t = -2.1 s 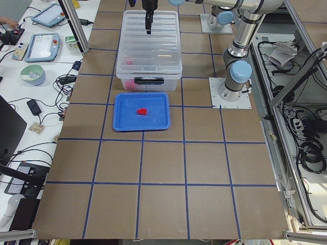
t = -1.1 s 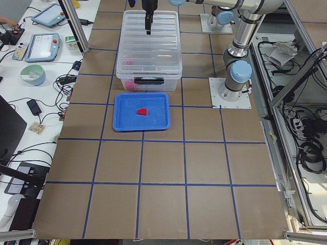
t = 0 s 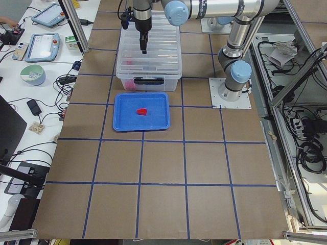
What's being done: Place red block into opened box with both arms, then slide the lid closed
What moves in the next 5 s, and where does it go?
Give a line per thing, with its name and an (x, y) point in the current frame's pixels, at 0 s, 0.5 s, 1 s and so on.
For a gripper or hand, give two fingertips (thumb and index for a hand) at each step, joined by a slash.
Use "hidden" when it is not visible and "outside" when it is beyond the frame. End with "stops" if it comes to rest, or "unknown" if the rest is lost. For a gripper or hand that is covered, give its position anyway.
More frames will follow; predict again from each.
red block: (142, 111) (142, 111) (142, 111) (142, 111) (142, 111) (139, 102) (136, 91) (142, 82) (148, 73) (152, 68) (153, 72)
clear ribbed plastic lid: (150, 42) (150, 42) (150, 39) (150, 34) (150, 30) (150, 26) (151, 22) stops
left gripper: (144, 54)/(144, 49) (139, 83)/(140, 78) (140, 96)/(140, 91) (141, 106)/(141, 101) (141, 117)/(142, 111) (140, 107)/(140, 102) (138, 96)/(138, 92) (144, 86)/(144, 83) (149, 77)/(150, 74) (154, 71)/(154, 68) (155, 75)/(155, 71)
right gripper: (150, 11)/(150, 9) (150, 12)/(150, 10) (150, 10)/(150, 8) (150, 7)/(150, 5) (149, 4)/(149, 2) outside outside outside outside outside outside

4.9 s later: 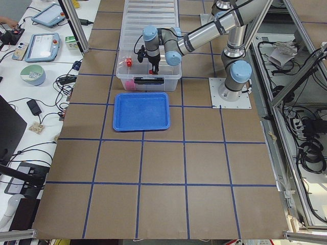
clear ribbed plastic lid: (151, 21) (151, 21) (151, 21) (151, 21) (151, 21) (151, 21) (151, 21) (151, 25) (150, 31) (150, 37) (150, 38)
left gripper: (155, 75)/(155, 71) (153, 75)/(153, 71) (151, 68)/(151, 64) (148, 51)/(148, 47) (146, 41)/(146, 37) (147, 39)/(147, 35) (148, 38)/(148, 34) stops
human hand on the left: (13, 28)/(18, 26) outside outside outside (5, 28)/(9, 28) (7, 29)/(12, 28) (9, 30)/(15, 28) stops

